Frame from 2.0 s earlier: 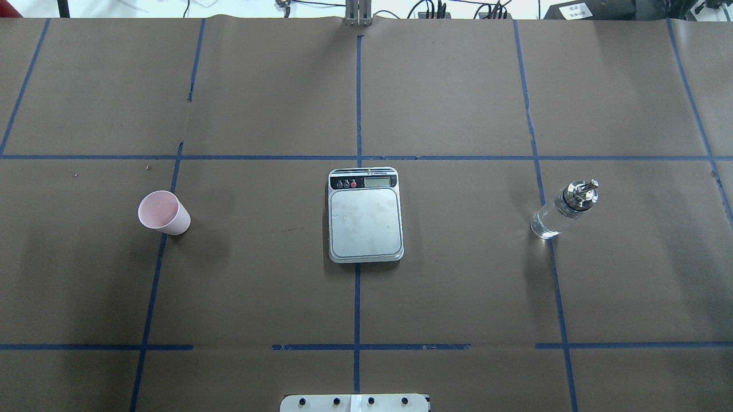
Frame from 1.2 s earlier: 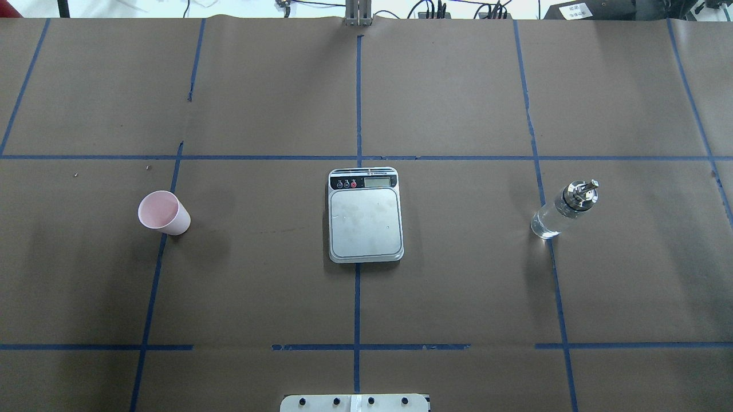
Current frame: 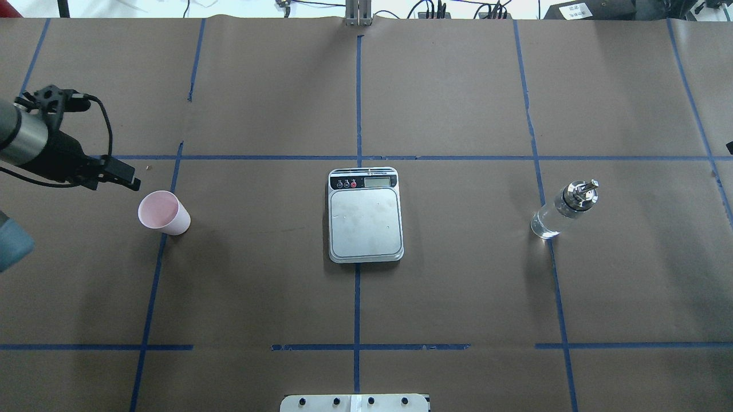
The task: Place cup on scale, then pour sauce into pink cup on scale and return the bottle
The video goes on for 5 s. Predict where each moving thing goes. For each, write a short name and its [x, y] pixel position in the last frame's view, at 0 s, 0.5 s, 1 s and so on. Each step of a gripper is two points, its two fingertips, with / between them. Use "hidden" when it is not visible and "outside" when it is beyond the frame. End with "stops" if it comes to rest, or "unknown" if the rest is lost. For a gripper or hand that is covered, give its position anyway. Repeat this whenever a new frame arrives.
pink cup: [164, 213] [164, 213] [164, 213] [164, 211] [187, 205] [283, 196] [314, 202] [344, 207] [364, 210] stops
robot's left gripper: [93, 183]/[132, 185] [119, 197]/[159, 198] [126, 205]/[160, 206] [138, 210]/[150, 210] [166, 205]/[167, 204] [269, 200]/[270, 200] [330, 197]/[331, 197] [342, 210]/[344, 209] stops
robot's right gripper: [732, 149]/outside [730, 150]/outside [727, 148]/outside [727, 149]/outside [725, 150]/outside [712, 151]/outside [703, 155]/outside stops

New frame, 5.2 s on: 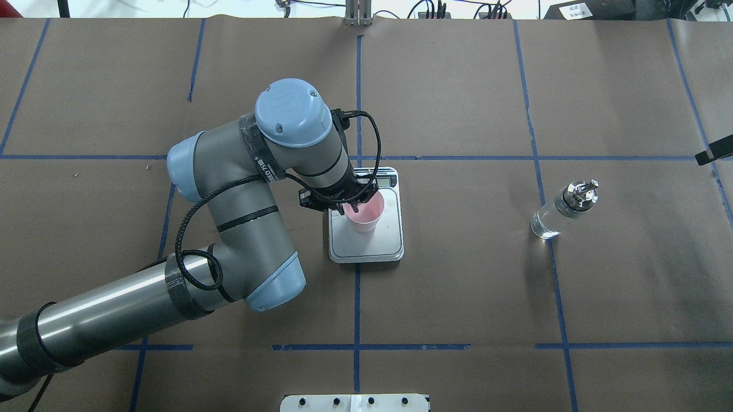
robot's left gripper: [343, 208]/[353, 206] [329, 183]/[346, 179] [287, 152]/[310, 146] [258, 133]/[289, 124] [246, 128]/[279, 120] [210, 125]/[244, 121] stops
robot's right gripper: [700, 160]/outside [670, 163]/[703, 156] [639, 205]/[670, 195] [594, 238]/[628, 226] [555, 249]/[596, 241] [544, 226]/[588, 222] [547, 211]/[591, 208] [546, 214]/[591, 211] [540, 215]/[583, 213] [535, 214]/[578, 211] [533, 209]/[576, 207]

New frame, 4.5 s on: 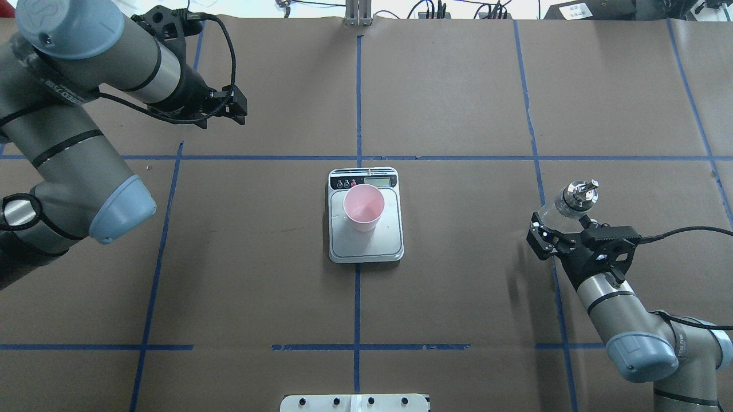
clear glass bottle with metal spout: [564, 209] [564, 209] [562, 209] [559, 207] [556, 205] [549, 198] [525, 181] [498, 176] [471, 170] [445, 164] [443, 168]
robot's left gripper: [206, 122]/[241, 119] [207, 122]/[241, 119] [207, 122]/[242, 118] [205, 123]/[240, 119] [205, 123]/[240, 119] [205, 122]/[240, 118] [203, 123]/[238, 119] [197, 118]/[233, 114] [175, 109]/[212, 110] [131, 99]/[173, 106] [111, 93]/[153, 103]
robot's right gripper: [535, 214]/[578, 211] [533, 209]/[576, 207] [533, 209]/[575, 207] [533, 209]/[572, 207] [538, 207]/[568, 205] [521, 193]/[552, 190] [502, 183]/[535, 177] [475, 181]/[508, 172] [457, 179]/[487, 165] [453, 171]/[475, 151] [454, 175]/[466, 153]

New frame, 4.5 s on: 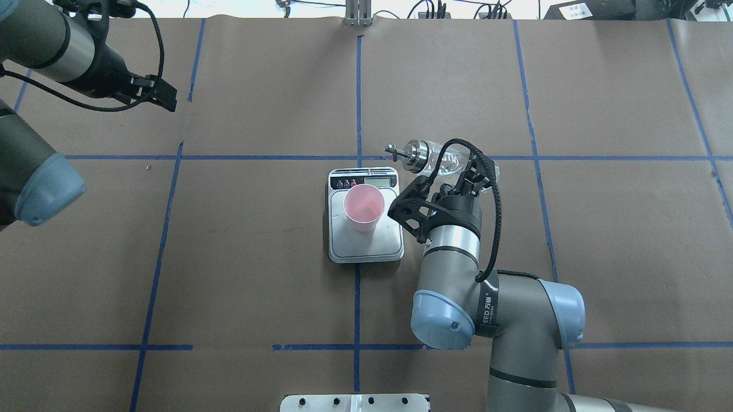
clear glass bottle with metal spout: [444, 164] [443, 168] [442, 172] [441, 176] [441, 172] [441, 167] [442, 165] [445, 168] [449, 172] [449, 183] [468, 192]
robot's left gripper: [131, 99]/[172, 106] [110, 93]/[153, 103] [99, 88]/[143, 99] [92, 86]/[137, 99] stops
robot's right gripper: [453, 171]/[475, 151] [454, 175]/[466, 153] [455, 177]/[463, 155] [456, 174]/[459, 153] [457, 170]/[458, 149] [458, 163]/[456, 142] [459, 158]/[456, 137] [465, 155]/[464, 134] [466, 166]/[475, 145] [446, 185]/[473, 172] [451, 193]/[484, 186]

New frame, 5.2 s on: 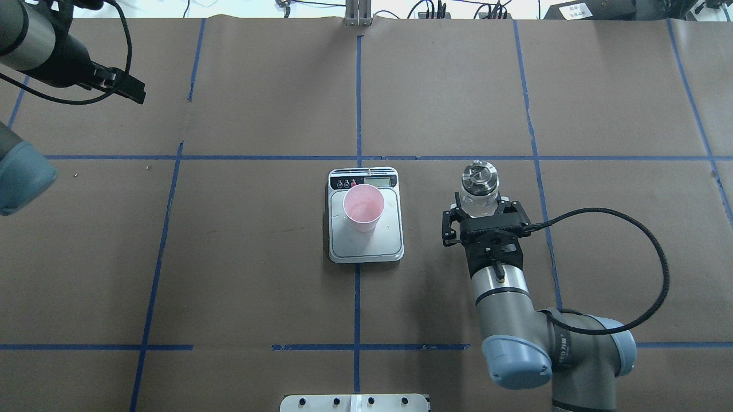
clear glass bottle with metal spout: [478, 195] [503, 192] [528, 190] [546, 189] stops
robot's right gripper: [458, 194]/[492, 189] [487, 191]/[519, 191] [510, 182]/[540, 185] [521, 184]/[551, 187] [524, 186]/[554, 189] [524, 188]/[554, 191] [524, 190]/[554, 192] [524, 192]/[554, 194] [517, 194]/[560, 198] [526, 202]/[570, 204] [535, 222]/[579, 222]

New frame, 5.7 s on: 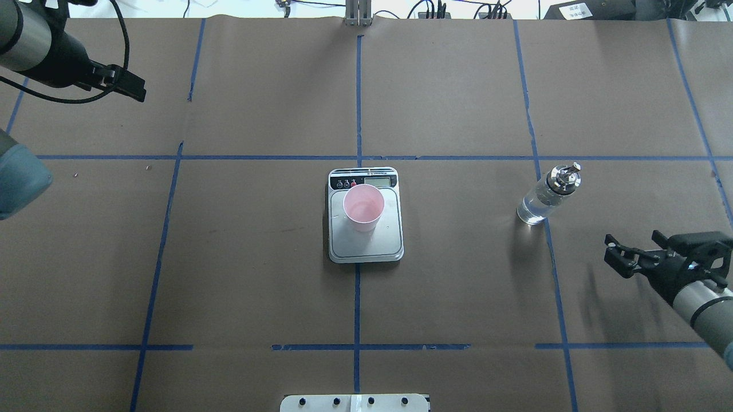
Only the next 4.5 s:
robot's left gripper: [91, 85]/[141, 96] [90, 88]/[139, 99] [51, 80]/[98, 94] outside outside outside outside outside stops
robot's right gripper: [608, 235]/[652, 231] [670, 182]/[715, 174] outside outside outside outside outside outside outside outside

